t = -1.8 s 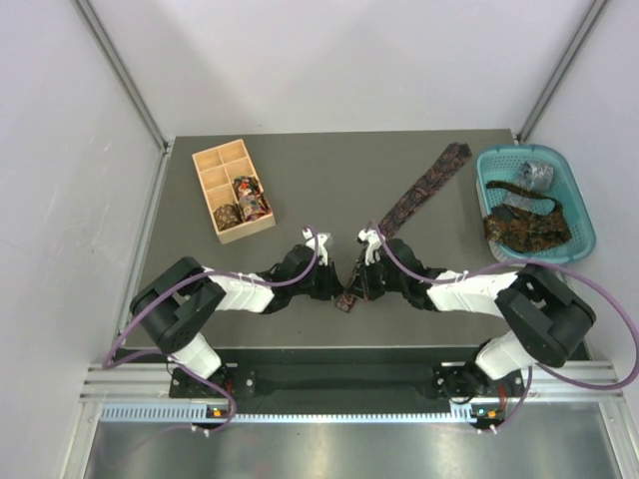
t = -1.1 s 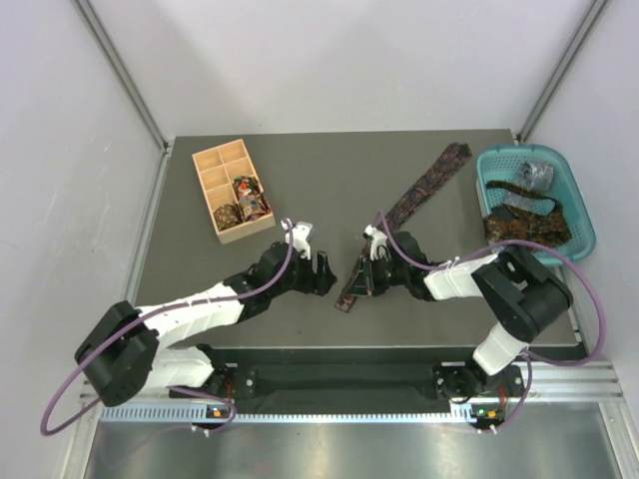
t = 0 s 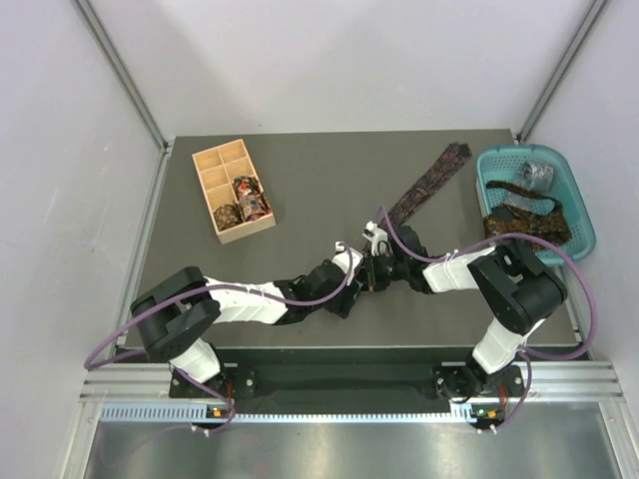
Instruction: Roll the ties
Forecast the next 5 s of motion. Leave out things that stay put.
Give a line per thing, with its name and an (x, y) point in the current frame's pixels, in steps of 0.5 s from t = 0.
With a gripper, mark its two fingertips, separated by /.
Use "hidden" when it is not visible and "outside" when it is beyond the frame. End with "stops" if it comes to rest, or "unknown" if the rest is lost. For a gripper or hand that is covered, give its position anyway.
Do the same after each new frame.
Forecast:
robot's left gripper: (336, 289)/(354, 301) (343, 289)/(357, 298) (346, 292)/(354, 298) (332, 289)/(358, 306) (322, 265)/(353, 280) (325, 284)/(352, 300) (341, 289)/(361, 301) (342, 291)/(360, 302) (343, 292)/(356, 301) stops

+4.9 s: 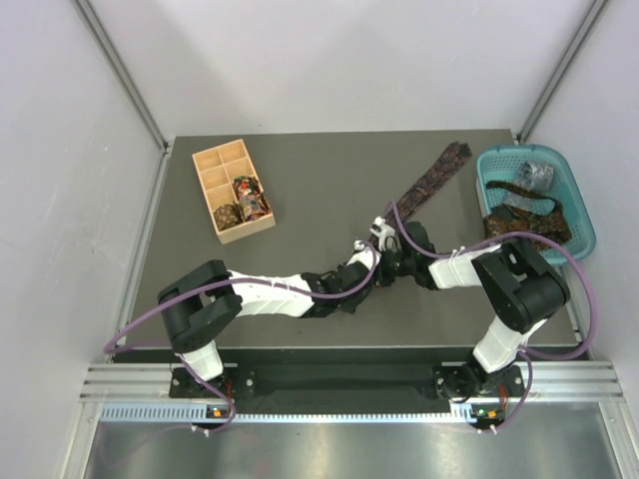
robot's right gripper: (350, 285)/(356, 284) (353, 282)/(358, 282) (358, 286)/(358, 285) (357, 287)/(357, 287) (355, 284)/(357, 284) (377, 265)/(381, 265) (382, 272)/(388, 268) (337, 348)/(345, 334) (336, 339)/(343, 325) (341, 321)/(345, 306) (346, 309)/(348, 295)

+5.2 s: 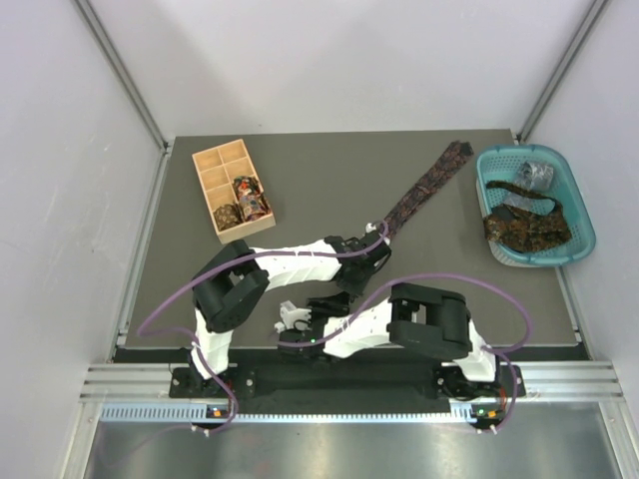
robot's left gripper: (349, 292)/(354, 294) (350, 292)/(354, 294) (342, 289)/(356, 298) (313, 264)/(343, 275) (267, 258)/(298, 253) (266, 264)/(295, 256) (269, 270)/(296, 263) (279, 272)/(308, 271) (291, 274)/(321, 280) (301, 274)/(331, 283) (316, 270)/(345, 283)
robot's right gripper: (345, 304)/(346, 291) (348, 296)/(348, 292) (348, 296)/(348, 294) (345, 296)/(345, 294) (339, 296)/(340, 294) (332, 289)/(333, 288) (332, 286)/(333, 284) (335, 286)/(336, 285) (342, 278)/(343, 277) stops

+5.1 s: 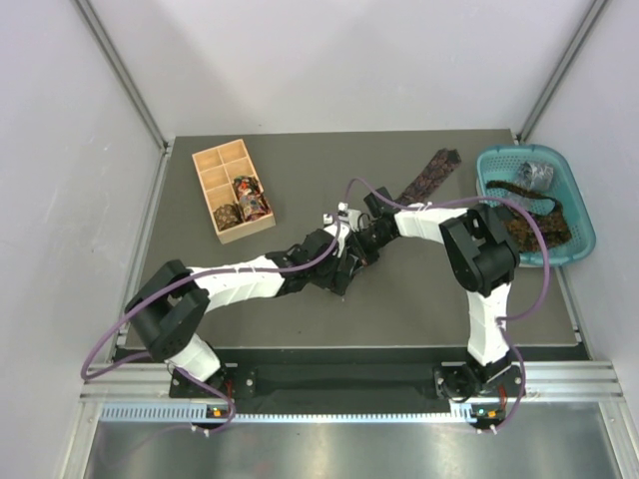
robot's left gripper: (320, 269)/(347, 282) (329, 271)/(351, 284) (337, 277)/(350, 286) (339, 278)/(346, 283) (336, 275)/(351, 286) (339, 273)/(350, 280) (341, 275)/(349, 281) (340, 275)/(350, 281) (341, 274)/(351, 281) (344, 275)/(352, 281) (347, 274)/(355, 280)
robot's right gripper: (343, 277)/(344, 277) (344, 277)/(345, 277) (344, 279)/(345, 278) (343, 278)/(346, 277) (346, 276)/(346, 276) (345, 276)/(346, 275) (345, 274)/(348, 273) (349, 261)/(354, 261) (386, 253)/(394, 251) (365, 292)/(373, 285) (321, 325)/(329, 313)

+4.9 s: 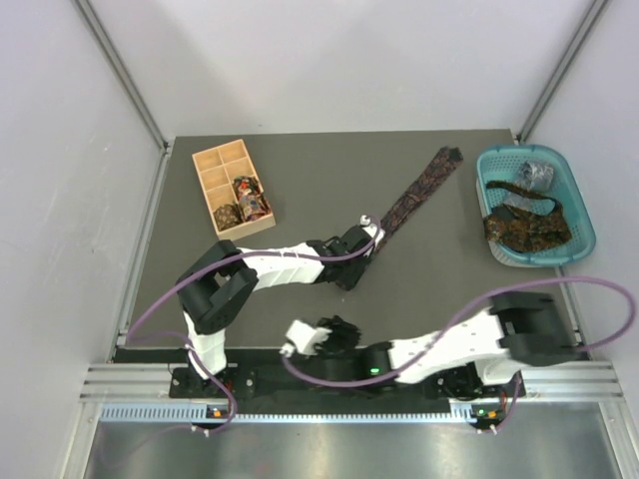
dark paisley tie: (407, 203) (408, 202) (408, 202) (408, 202) (408, 202) (405, 203) (398, 205) (394, 207) stops
robot's left gripper: (347, 274)/(355, 280) (349, 275)/(356, 280) (349, 275)/(356, 280) (349, 276)/(356, 280) (345, 271)/(364, 284) (302, 231)/(331, 233) (270, 235)/(296, 224) (269, 239)/(294, 228) (278, 252)/(304, 247) (296, 256)/(323, 262) (310, 257)/(337, 267)
robot's right gripper: (327, 327)/(335, 315) (341, 295)/(347, 283) (344, 285)/(347, 274) (347, 277)/(348, 274) (346, 278)/(346, 275) (340, 279)/(341, 276) (328, 270)/(330, 267) (329, 270)/(331, 267) (328, 279)/(330, 277) (329, 270)/(331, 269) (335, 264)/(337, 263)

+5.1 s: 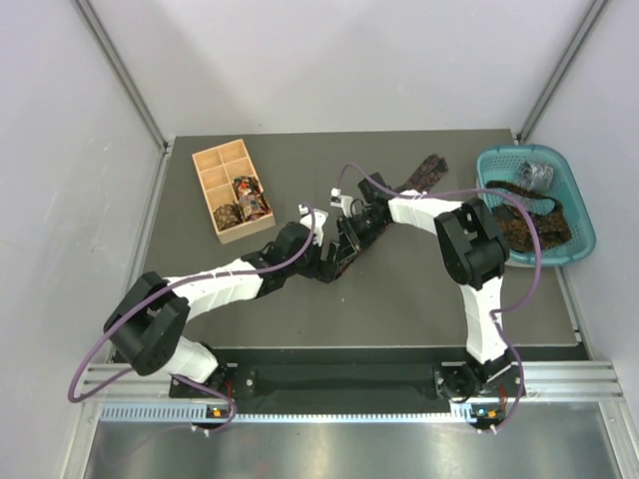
robot's left gripper: (310, 257)/(337, 268) (304, 258)/(331, 269) (314, 267)/(339, 283) (322, 264)/(343, 277) (319, 269)/(333, 278) (318, 270)/(333, 279) (319, 261)/(342, 274) (323, 262)/(338, 271) (328, 265)/(337, 271) stops
robot's right gripper: (335, 264)/(337, 263) (325, 276)/(326, 276) (324, 277)/(325, 276) (325, 275)/(327, 275) (326, 268)/(328, 268) (330, 268)/(331, 268) (330, 268)/(331, 267) (331, 267)/(332, 267) (331, 266)/(333, 266) (331, 260)/(336, 260) (365, 239)/(374, 240)

